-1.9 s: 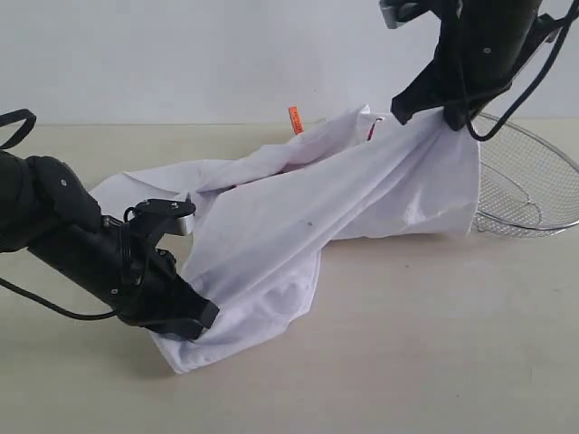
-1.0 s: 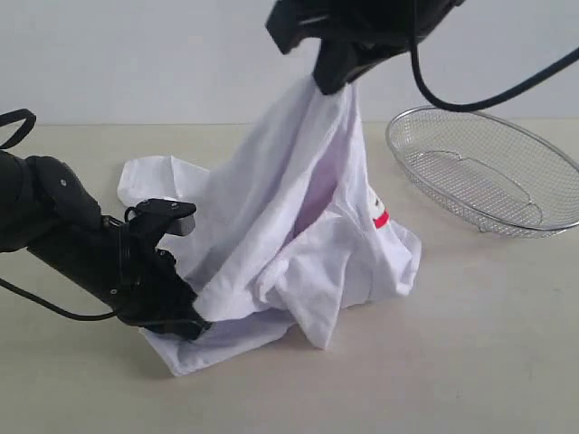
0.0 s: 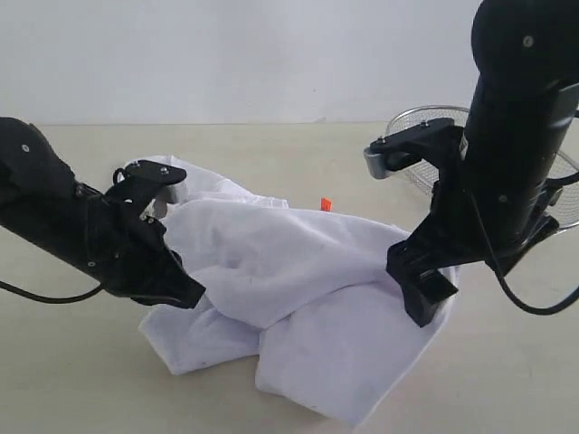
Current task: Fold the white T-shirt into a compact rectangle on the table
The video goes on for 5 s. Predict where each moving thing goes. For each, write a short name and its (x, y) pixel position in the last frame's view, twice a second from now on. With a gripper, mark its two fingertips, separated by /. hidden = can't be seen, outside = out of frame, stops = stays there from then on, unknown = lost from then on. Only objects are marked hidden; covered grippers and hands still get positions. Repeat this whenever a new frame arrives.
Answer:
white T-shirt: (291, 289) (291, 289) (293, 289) (293, 289) (293, 289) (293, 289) (293, 289) (294, 287) (298, 280) (300, 273) (298, 269)
wire mesh basket: (489, 172) (489, 172) (489, 172) (489, 172) (489, 172) (489, 172) (492, 168) (501, 162) (507, 159) stops
robot's left gripper: (190, 298)/(193, 300) (189, 287)/(191, 289) (200, 291)/(203, 293) (207, 335)/(210, 336) (210, 340)/(213, 341) (211, 342)/(214, 343) (196, 349)/(199, 350) (195, 352)/(198, 353) (194, 357)/(197, 358) (181, 373)/(184, 375) (166, 393)/(169, 395)
robot's right gripper: (415, 315)/(487, 273) (474, 293)/(537, 240) (467, 149)/(470, 147) (388, 206)/(388, 206) (370, 175)/(370, 175) (389, 227)/(389, 227) (375, 260)/(375, 260) (386, 228)/(386, 228) (379, 195)/(379, 195) (373, 160)/(373, 160) (384, 142)/(385, 142)

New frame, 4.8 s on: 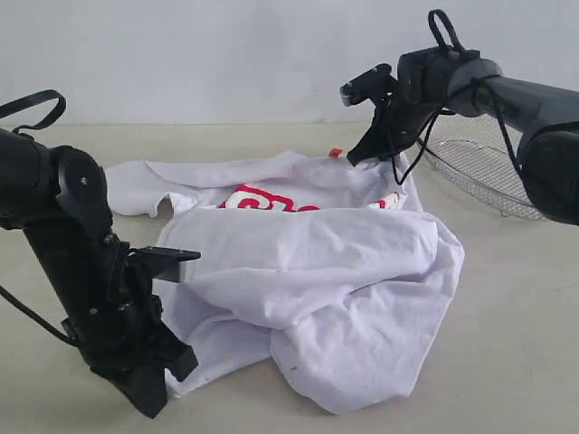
white T-shirt: (299, 269) (297, 269) (293, 271) (288, 274) (273, 287) stops
robot's left gripper: (160, 406)/(163, 407) (209, 307)/(212, 309) (230, 354)/(232, 356) (199, 389)/(202, 390) outside (182, 313)/(185, 315) (206, 298)/(209, 299) (205, 300)/(208, 301) (219, 317)/(222, 318) stops
robot's right gripper: (382, 156)/(382, 156) (402, 107)/(402, 107) (364, 210)/(364, 210) (354, 201)/(354, 201) (343, 169)/(343, 169) (372, 41)/(372, 41) (464, 206)/(464, 206) (453, 358)/(453, 358) (454, 381)/(458, 381) (435, 367)/(476, 378) (403, 350)/(439, 365)

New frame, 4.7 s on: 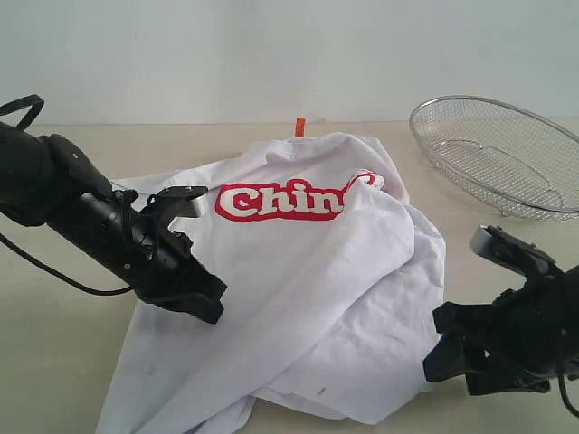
white T-shirt: (270, 289) (270, 290) (270, 291) (270, 292) (305, 309) (314, 314) stops
robot's left gripper: (219, 316)/(222, 317) (219, 316)/(222, 317) (220, 316)/(222, 316) (220, 316)/(222, 316) (220, 315)/(222, 316) (220, 310)/(222, 311) (222, 295)/(224, 296) (167, 348)/(170, 349) outside (176, 352)/(178, 352) (179, 348)/(181, 348)
robot's right gripper: (424, 373)/(464, 387) (390, 346)/(424, 364) (360, 368)/(385, 385) (372, 395)/(372, 395) outside outside (556, 377)/(571, 377) (452, 340)/(453, 340) (394, 355)/(395, 355) (371, 367)/(372, 367) (369, 375)/(370, 375)

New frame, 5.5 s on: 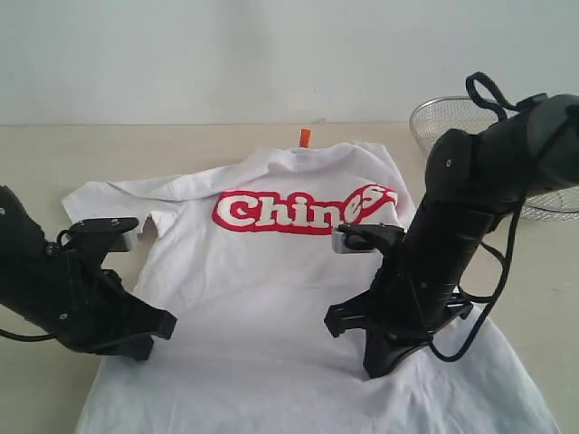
white T-shirt: (302, 317) (294, 319) (294, 319) (294, 319) (293, 319) (290, 319) (274, 319) (265, 319) stops
wire mesh basket: (508, 158) (508, 158) (508, 158) (515, 157) (540, 152) stops
robot's left gripper: (143, 359)/(146, 359) (145, 255)/(149, 255) (177, 253)/(180, 253) (193, 258)/(195, 258) (192, 259)/(195, 259) (164, 255)/(167, 255) (140, 250)/(143, 250) (135, 249)/(138, 249) (135, 249)/(137, 250) (133, 250)/(136, 250) (153, 228)/(155, 228)
robot's right gripper: (374, 382)/(375, 382) (376, 137)/(376, 137) (385, 167)/(385, 167) (426, 183)/(426, 183) (439, 179)/(439, 179) (395, 186)/(395, 186) (387, 202)/(387, 202) (376, 220)/(376, 219) (417, 197)/(417, 197) (438, 155)/(438, 155) (418, 190)/(418, 190)

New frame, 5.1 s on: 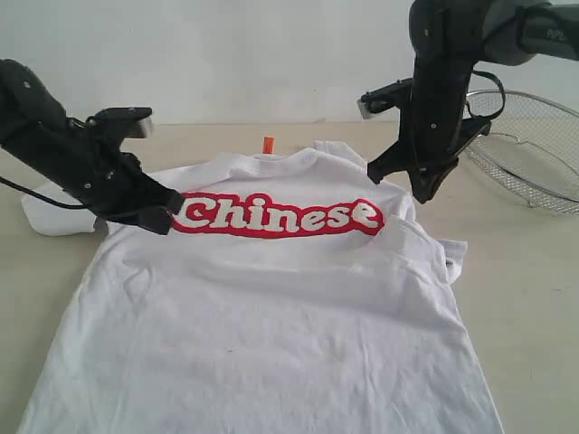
robot's left gripper: (166, 227)/(168, 228) (198, 269)/(201, 270) (198, 270)/(200, 270) (198, 270)/(200, 270) (197, 270)/(200, 270) (197, 270)/(200, 271) (197, 269)/(200, 269) (197, 269)/(200, 269) (199, 271)/(201, 272) (200, 275)/(203, 276) (200, 276)/(203, 276)
robot's right gripper: (421, 200)/(421, 200) (431, 241)/(431, 241) (449, 266)/(449, 266) (514, 242)/(514, 242) (473, 188)/(473, 188) (492, 203)/(494, 204) (458, 204)/(492, 223) (415, 186)/(447, 204) (373, 134)/(404, 134) (367, 169)/(395, 165) (364, 188)/(389, 182)

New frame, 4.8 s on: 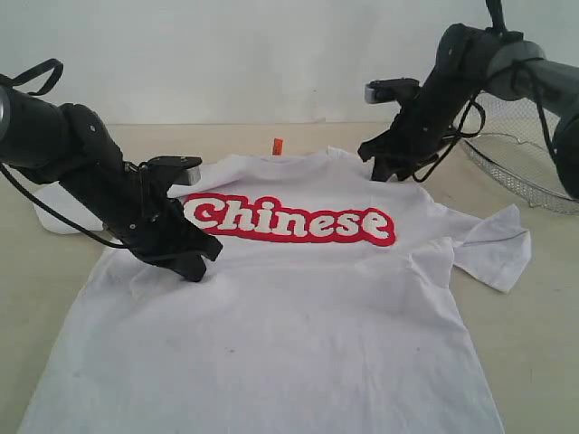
white T-shirt: (267, 317) (267, 317) (270, 305) (267, 309) (264, 313) (261, 316) (259, 318) (259, 318) (259, 318) (259, 318) (265, 309)
robot's right gripper: (376, 183)/(398, 179) (379, 185)/(379, 185) (392, 125)/(392, 125) (367, 102)/(367, 102) (344, 135)/(344, 135) (267, 183)/(267, 183) (266, 226)/(299, 201) (378, 134)/(403, 120) (399, 137)/(437, 136) (389, 173)/(413, 175) (411, 119)/(411, 119)

